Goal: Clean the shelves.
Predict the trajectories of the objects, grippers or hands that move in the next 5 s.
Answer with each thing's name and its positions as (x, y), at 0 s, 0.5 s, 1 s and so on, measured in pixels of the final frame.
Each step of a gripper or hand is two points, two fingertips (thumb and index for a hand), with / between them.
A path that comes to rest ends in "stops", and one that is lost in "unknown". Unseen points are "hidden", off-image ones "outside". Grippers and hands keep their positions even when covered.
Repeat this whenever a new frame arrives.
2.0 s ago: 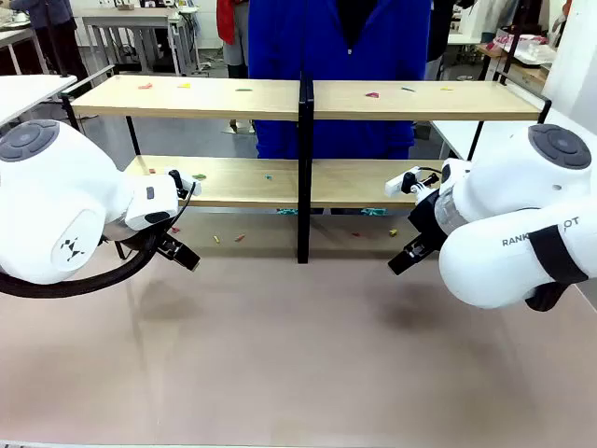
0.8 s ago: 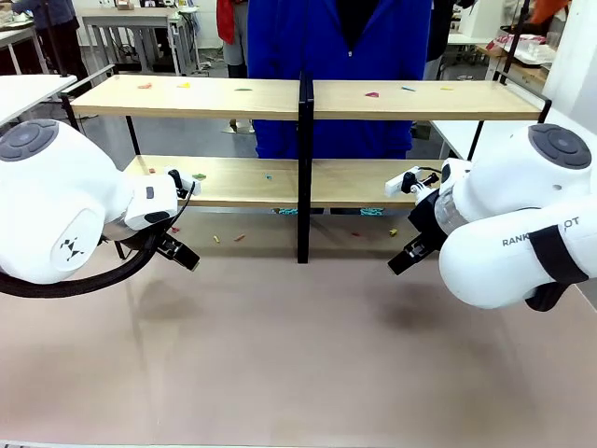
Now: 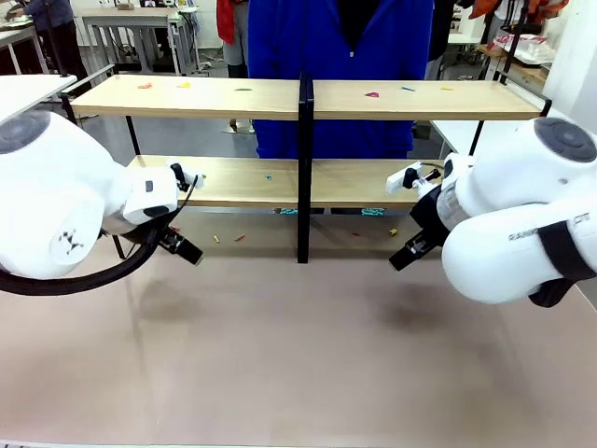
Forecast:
turquoise microfiber duster: (373, 211) (374, 211) (374, 211) (367, 206) (357, 165) (349, 48) (366, 23) (390, 21) (408, 22) (408, 28) (421, 19)
hand on the right: outside outside outside outside (369, 136)/(375, 148) (350, 44)/(352, 67) (353, 26)/(356, 49) (362, 27)/(368, 46) (369, 28)/(376, 43) (369, 27)/(378, 42) (379, 16)/(388, 36)
robot's left gripper: (199, 260)/(168, 239) (120, 166)/(96, 139) outside outside outside outside stops
robot's right gripper: (424, 242)/(392, 263) (508, 154)/(471, 176) (586, 121)/(550, 145) (576, 129)/(541, 153) (564, 136)/(531, 159) (563, 129)/(530, 150) (561, 106)/(525, 126) (579, 90)/(541, 109) (595, 78)/(557, 95) outside/(564, 87) outside/(562, 88)

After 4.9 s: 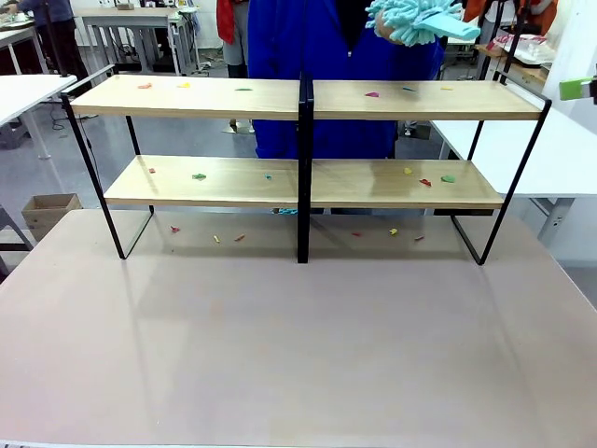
turquoise microfiber duster: (422, 19) (418, 23) (416, 24) (415, 23) (416, 22) (416, 21) (414, 20) (410, 21) (484, 8) hidden hidden
hand on the right: (380, 16)/(389, 36) (378, 17)/(386, 36) (377, 17)/(384, 36) (376, 17)/(384, 36) (376, 17)/(385, 35) (377, 17)/(385, 35) (375, 17)/(383, 35) (357, 35)/(366, 47) outside (382, 211)/(389, 215) (384, 212)/(392, 215)
robot's right gripper: outside/(563, 88) outside/(561, 88) (519, 32)/outside (485, 50)/(459, 4) (438, 62)/(418, 12) (424, 46)/(417, 30) (425, 48)/(418, 33) (423, 47)/(420, 40) (480, 32)/(477, 25) outside outside

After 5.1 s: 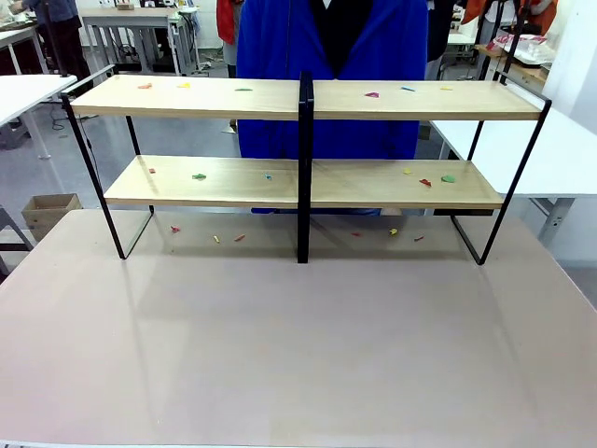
turquoise microfiber duster: hidden hidden hidden (574, 63) (529, 273) (492, 328) (387, 322) (340, 307) (346, 281) (485, 313) (495, 297)
turquoise microfiber duster: hidden (278, 211) (310, 188) (341, 175) (346, 160) (321, 155) (284, 121) (263, 99) (273, 118) (264, 128) (218, 128)
hand on the left: outside (282, 210)/(270, 213) outside (326, 158)/(321, 163) (306, 157)/(298, 163) (285, 138)/(278, 142) (257, 86)/(250, 92) (242, 59)/(235, 65) (259, 75)/(251, 79) (265, 79)/(256, 84) (242, 80)/(231, 84)
hand on the right: (384, 212)/(393, 215) (373, 211)/(382, 214) (358, 168)/(364, 174) (362, 153)/(362, 161) (367, 145)/(374, 154) (370, 155)/(376, 162) outside outside outside outside outside
robot's right gripper: outside outside outside outside outside outside (414, 327)/(411, 333) (390, 328)/(387, 334) (367, 291)/(363, 295) (561, 332)/(559, 337) (582, 317)/(582, 322)

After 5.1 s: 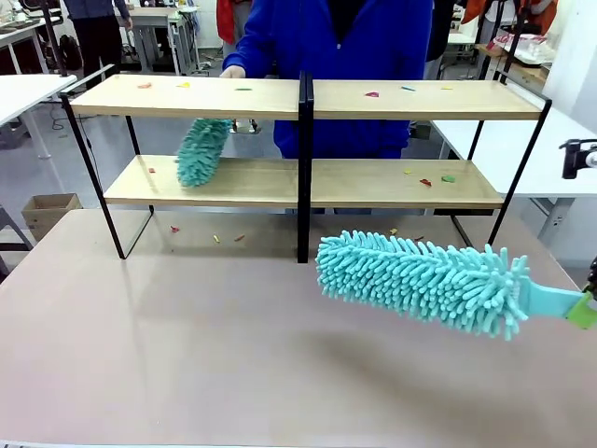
turquoise microfiber duster: (497, 294) (440, 294) (382, 294) (335, 304) (300, 274) (282, 273) (274, 266) (254, 258) (229, 262) (202, 255) (188, 248)
turquoise microfiber duster: (209, 128) (180, 132) (150, 136) (145, 123) (208, 125) (312, 173) hidden hidden hidden hidden hidden
red paper scrap: (152, 171) (148, 199) (144, 227) (144, 234) stops
hand on the left: (238, 80)/(227, 84) (227, 82)/(216, 86) (217, 85)/(205, 88) (219, 83)/(207, 85) (253, 97)/(242, 100) (285, 148)/(279, 155) (295, 161)/(286, 166) outside outside outside outside
robot's right gripper: (578, 317)/(577, 322) (552, 320)/(551, 325) (427, 314)/(423, 318) (359, 334)/(353, 338) (333, 306)/(328, 309) (301, 302)/(295, 304) (292, 297)/(286, 298) (267, 288)/(261, 289) (246, 292)/(240, 293) (218, 285)/(211, 286) (207, 275)/(202, 276)

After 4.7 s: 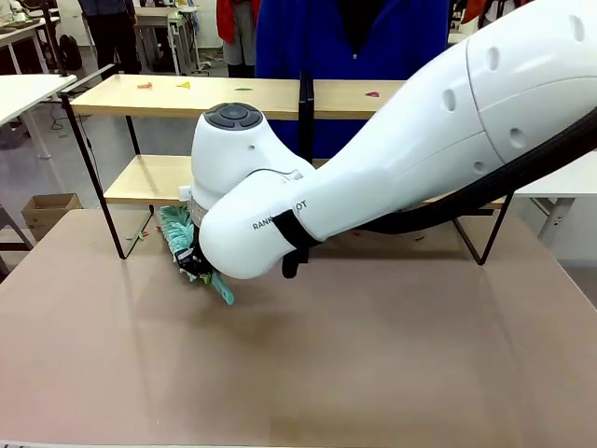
turquoise microfiber duster: (194, 251) (184, 246) (182, 254) (185, 264) (193, 317) (201, 302) (263, 268) (378, 233) (373, 241) (379, 217) (388, 193)
turquoise microfiber duster: hidden hidden hidden (315, 179) (333, 189) (390, 198) (420, 201) (438, 203) (443, 203) (435, 196) (415, 188)
red paper scrap: (145, 234) (145, 234) hidden hidden (132, 251) (132, 251) hidden (132, 251) stops
green paper scrap: (140, 236) (140, 236) hidden hidden (86, 370) stops
red paper scrap: (160, 229) hidden hidden hidden hidden (101, 368) stops
hand on the left: outside outside outside (292, 129)/(285, 135) outside outside outside (422, 155)/(414, 161) (426, 154)/(418, 160) (406, 149)/(398, 156) (373, 142)/(365, 149)
robot's right gripper: (212, 279)/(206, 280) (202, 272)/(196, 273) (195, 276)/(190, 278) (211, 284)/(206, 287) (241, 343)/(237, 346) (261, 317)/(258, 320) (326, 292)/(325, 293) (442, 280)/(442, 282) (439, 286)/(439, 287) (441, 271)/(441, 272) (459, 241)/(460, 242)

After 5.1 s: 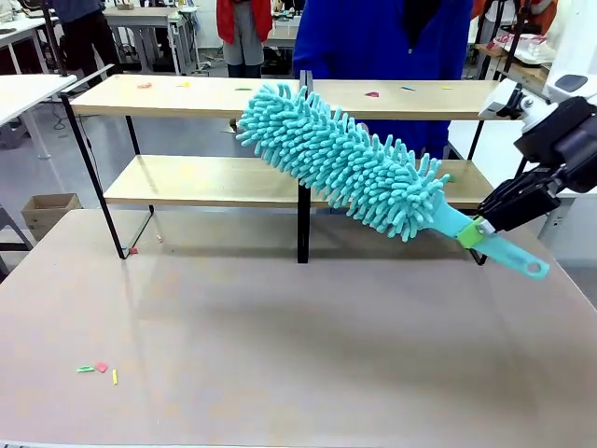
turquoise microfiber duster: (390, 189) (339, 238) (292, 278) (252, 278) (230, 267) (223, 256) (211, 250) (199, 255) (196, 259) (200, 265) (200, 296)
turquoise microfiber duster: (410, 187) (371, 183) (310, 207) (285, 211) hidden hidden (356, 43) (325, 21) (336, 56) (365, 63) (397, 65)
red paper scrap: (132, 251) (132, 251) (132, 251) (132, 251) (132, 251) (132, 251) (132, 251) (132, 251) (132, 251) hidden (97, 330)
hand on the left: (366, 140)/(358, 147) (331, 149)/(325, 158) outside outside outside outside (308, 64)/(303, 73) (315, 34)/(309, 45) (327, 27)/(314, 45) (355, 30)/(342, 51) (383, 34)/(371, 55)
robot's right gripper: (457, 242)/(458, 243) (402, 281)/(403, 283) (353, 302)/(351, 304) (297, 298)/(294, 300) (264, 293)/(259, 295) (255, 277)/(250, 278) (236, 274)/(231, 275) (221, 279)/(216, 280) (223, 282)/(218, 285) (237, 280)/(233, 283) (255, 306)/(253, 310)

